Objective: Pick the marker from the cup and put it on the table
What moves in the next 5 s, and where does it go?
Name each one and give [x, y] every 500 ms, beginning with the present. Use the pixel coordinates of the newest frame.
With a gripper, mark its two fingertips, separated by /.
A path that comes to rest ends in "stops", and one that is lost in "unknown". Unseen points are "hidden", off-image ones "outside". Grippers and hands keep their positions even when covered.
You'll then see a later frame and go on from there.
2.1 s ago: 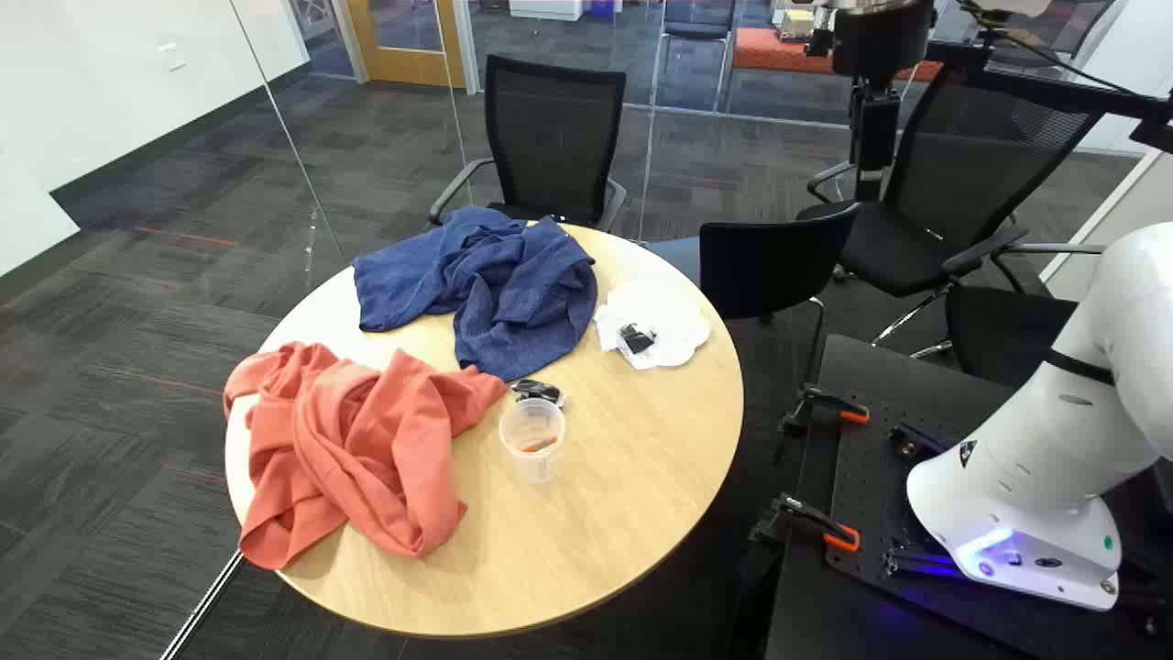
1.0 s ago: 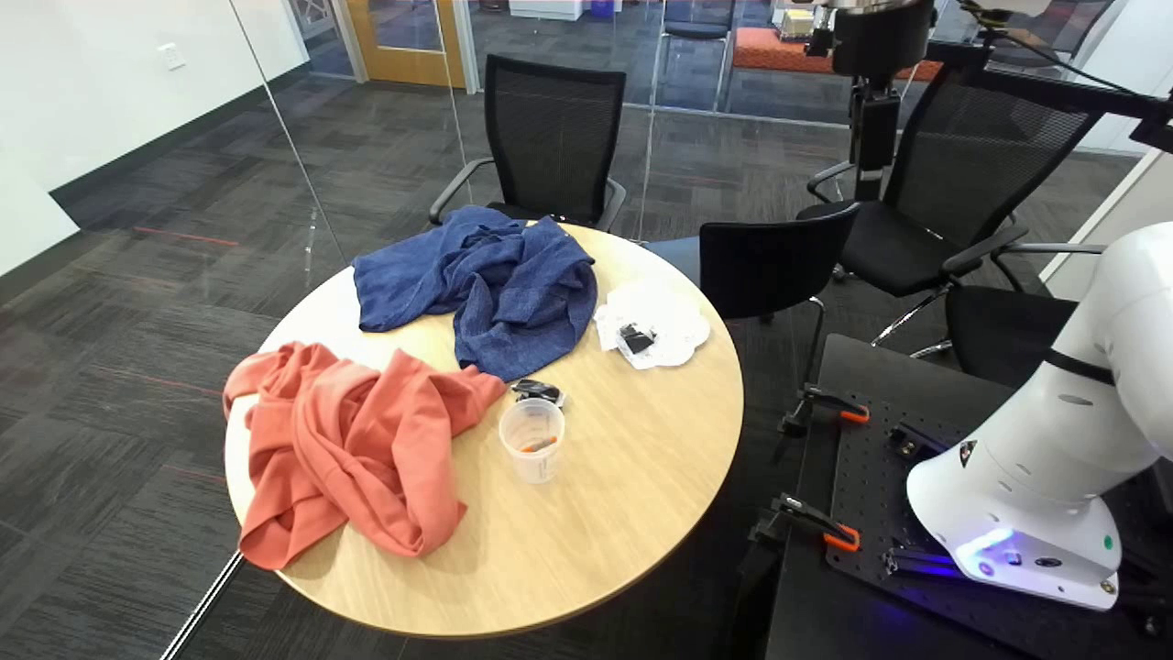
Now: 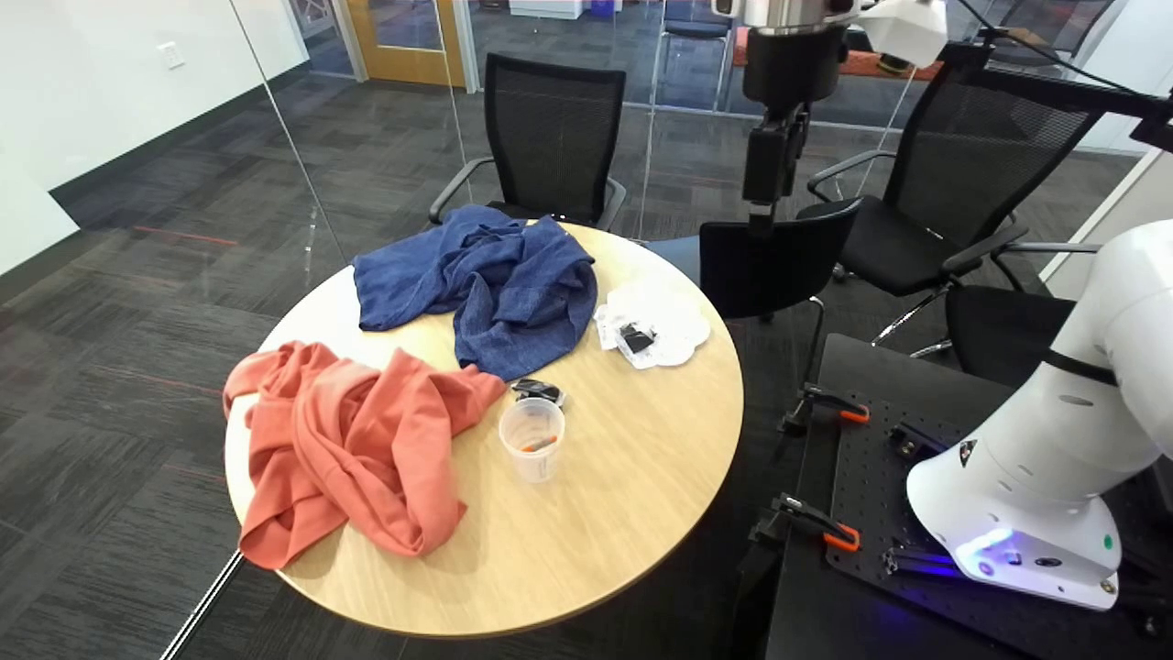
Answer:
gripper: [774, 196]/[756, 233] [701, 224]/[663, 260] [681, 236]/[640, 272] [676, 246]/[635, 284] [617, 305]/[571, 348] [583, 346]/[533, 389] [572, 368]/[524, 411] [572, 371]/[525, 414] [577, 384]/[533, 428] [565, 385]/[523, 428] [551, 395]/[516, 429]

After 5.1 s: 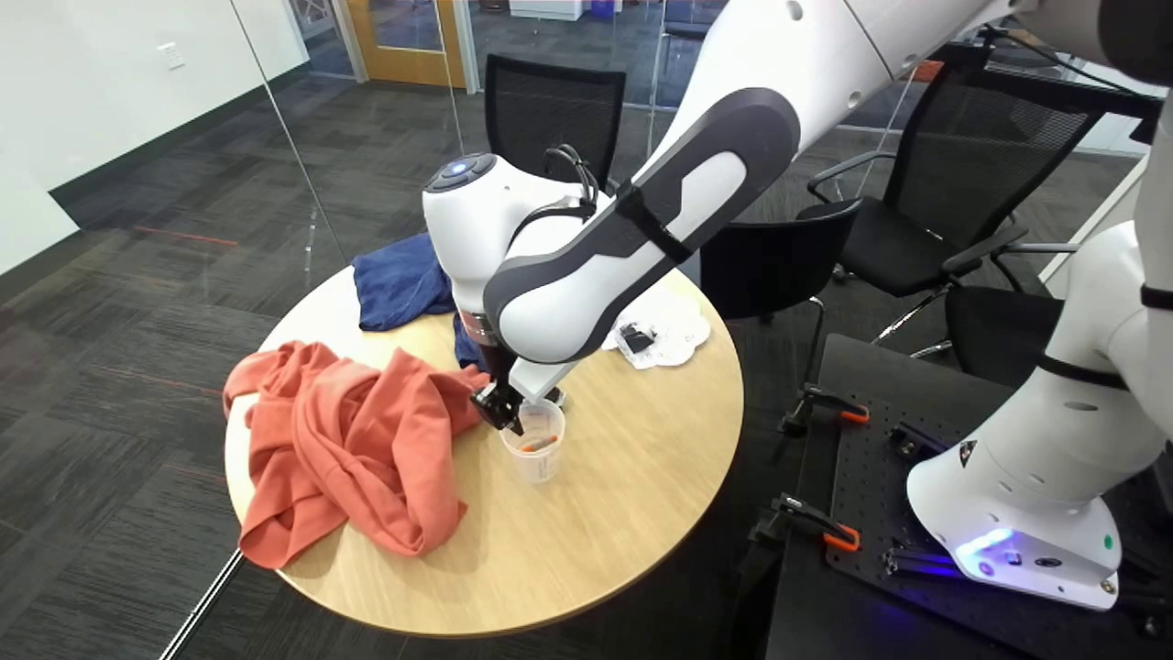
marker with orange cap: [537, 446] [537, 446] [537, 446] [537, 445] [537, 444] [537, 444] [537, 441] [539, 430] [564, 397] [586, 373] [588, 369]
gripper: [549, 397]/[516, 429] [538, 412]/[522, 428] [542, 416]/[527, 431] [548, 425]/[536, 438] [551, 429]/[539, 442] [552, 433]/[543, 443] [549, 434]/[544, 440] [548, 423]/[543, 429] [578, 389]/[572, 395] [600, 365]/[594, 370] [604, 363]/[598, 367]

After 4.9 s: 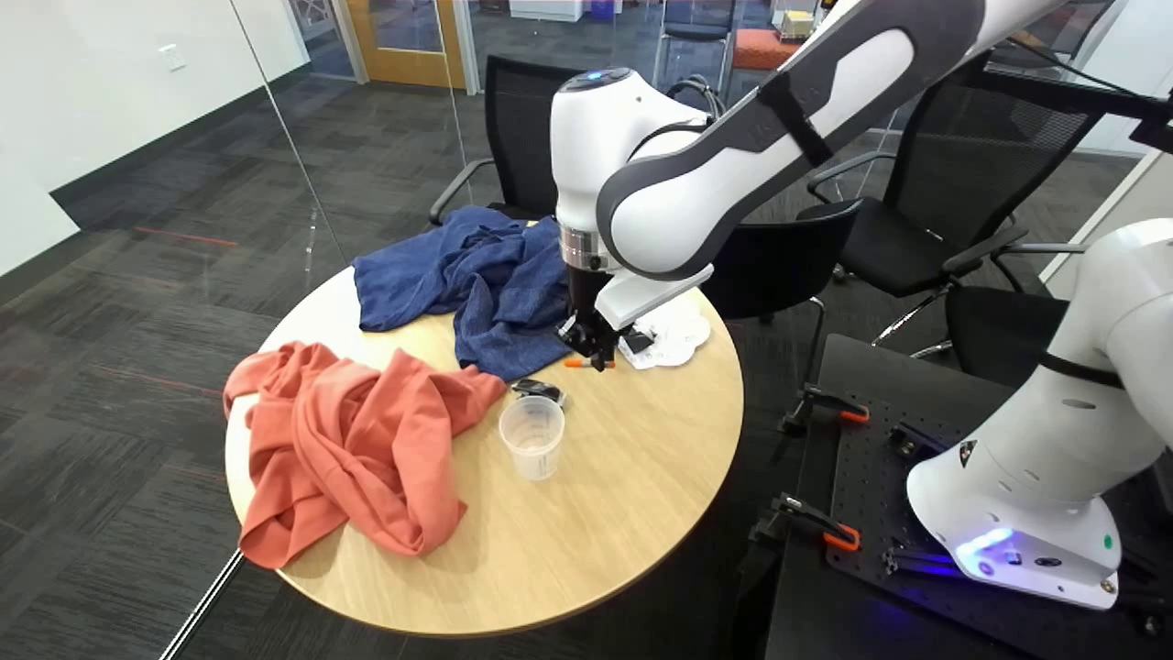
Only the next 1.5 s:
marker with orange cap: [588, 363] [587, 384] [586, 405] [585, 422]
gripper: [604, 361]/[597, 365] [603, 374]/[597, 377] [606, 384]/[600, 388] [608, 377]/[580, 393]

